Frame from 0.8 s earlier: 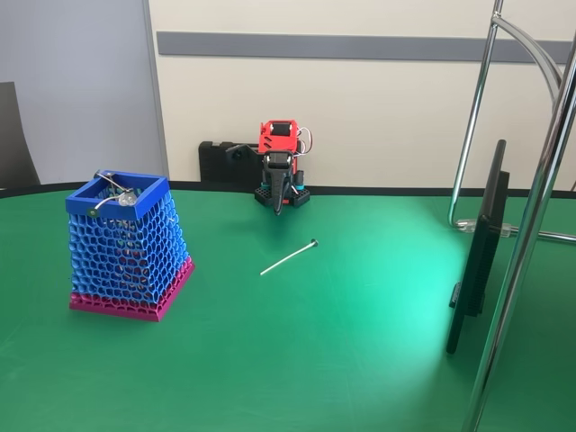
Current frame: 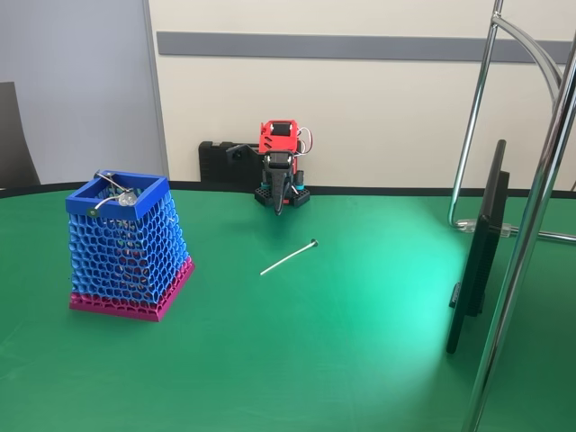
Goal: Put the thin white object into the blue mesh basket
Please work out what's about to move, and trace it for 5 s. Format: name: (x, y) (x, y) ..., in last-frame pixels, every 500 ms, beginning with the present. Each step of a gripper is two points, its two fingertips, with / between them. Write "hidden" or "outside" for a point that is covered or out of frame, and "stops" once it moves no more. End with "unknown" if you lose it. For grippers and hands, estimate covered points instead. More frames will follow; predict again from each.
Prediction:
thin white wick with metal tab: (289, 257) (289, 257) (289, 257) (289, 257) (289, 257) (289, 257) (289, 257) (289, 257) (289, 257) (289, 257) (283, 228)
gripper: (277, 216)/(277, 216) (277, 216)/(277, 216) (277, 216)/(277, 216) (278, 224)/(278, 224) (284, 229)/(284, 229) (290, 231)/(291, 231) (294, 233)/(300, 237) (301, 236)/(308, 240) (305, 239)/(313, 244) (305, 244)/(312, 248) (308, 243)/(308, 243)

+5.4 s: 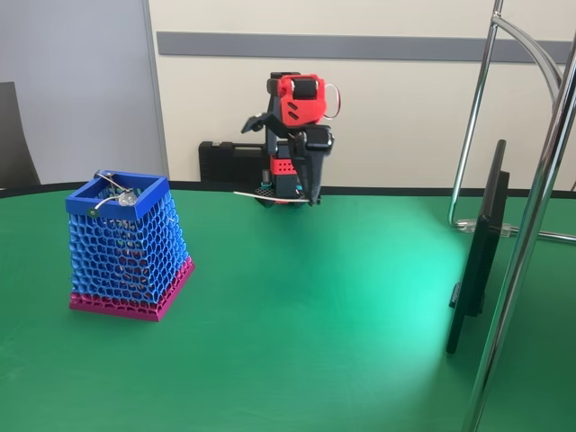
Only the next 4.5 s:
thin white wick with metal tab: (276, 198) (200, 160) (153, 152) (125, 164) (129, 160) (143, 183) stops
gripper: (313, 207)/(313, 206) (232, 139)/(232, 138) (133, 143)/(132, 142) (110, 154)/(103, 147) (120, 115)/(115, 104) (146, 128)/(141, 117) (222, 170)/(221, 162) (264, 203)/(264, 200) (280, 207)/(280, 207) (277, 213)/(277, 213)

